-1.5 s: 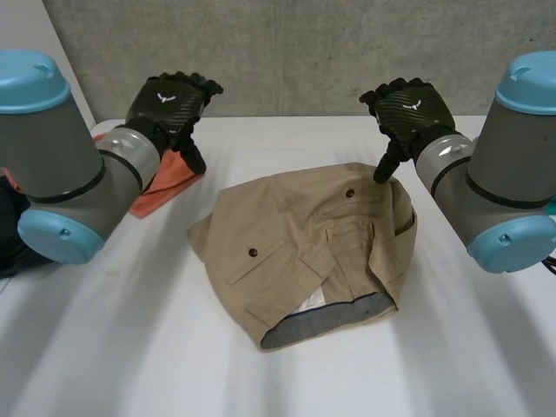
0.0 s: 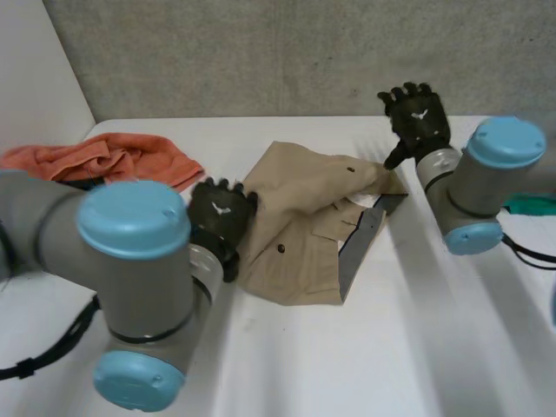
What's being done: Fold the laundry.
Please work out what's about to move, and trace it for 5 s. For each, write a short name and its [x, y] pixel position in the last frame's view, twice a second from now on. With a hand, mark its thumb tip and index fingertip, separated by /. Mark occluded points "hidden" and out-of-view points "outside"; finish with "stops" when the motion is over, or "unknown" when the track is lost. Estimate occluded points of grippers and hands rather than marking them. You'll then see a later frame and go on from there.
khaki shorts: [299, 221] [295, 222] [277, 211] [251, 193] [227, 178] [262, 229] [275, 250] [276, 247] [276, 246] [277, 242] [277, 217]
left robot hand: [229, 277]/[254, 196] [185, 268]/[209, 207] outside outside outside [135, 248]/[156, 186] [154, 379]/[183, 322] [157, 342]/[182, 293] [156, 335]/[181, 288] [160, 330]/[185, 286] [154, 252]/[177, 204]
right robot hand: [388, 166]/[381, 96] [345, 286]/[322, 211] outside outside outside [398, 254]/[361, 187] [390, 340]/[352, 287] [389, 311]/[355, 266] [383, 318]/[353, 269] [379, 312]/[349, 266] [385, 251]/[356, 209]

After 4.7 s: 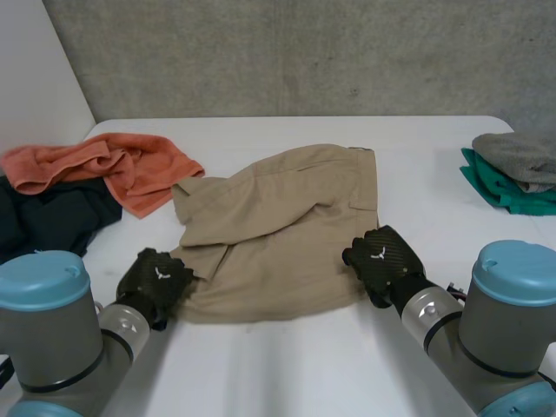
khaki shorts: [277, 240] [277, 215] [278, 209] [279, 225] [279, 241] [278, 277] [276, 297] [272, 295] [269, 291] [269, 287] [268, 283]
left robot hand: [162, 325]/[189, 284] [161, 220]/[179, 175] [176, 139]/[186, 101] [173, 233]/[196, 188] [170, 327]/[205, 275] [166, 355]/[212, 287] [180, 305]/[214, 251] [183, 263]/[202, 233] [175, 276]/[193, 249] [171, 313]/[190, 280] [167, 349]/[187, 311]
right robot hand: [378, 302]/[347, 262] [386, 227]/[360, 189] [388, 169]/[370, 139] [396, 221]/[371, 190] [404, 274]/[372, 241] [407, 328]/[367, 292] [405, 351]/[362, 314] [402, 354]/[359, 317] [403, 358]/[359, 316] [406, 363]/[360, 312] [410, 368]/[361, 307]

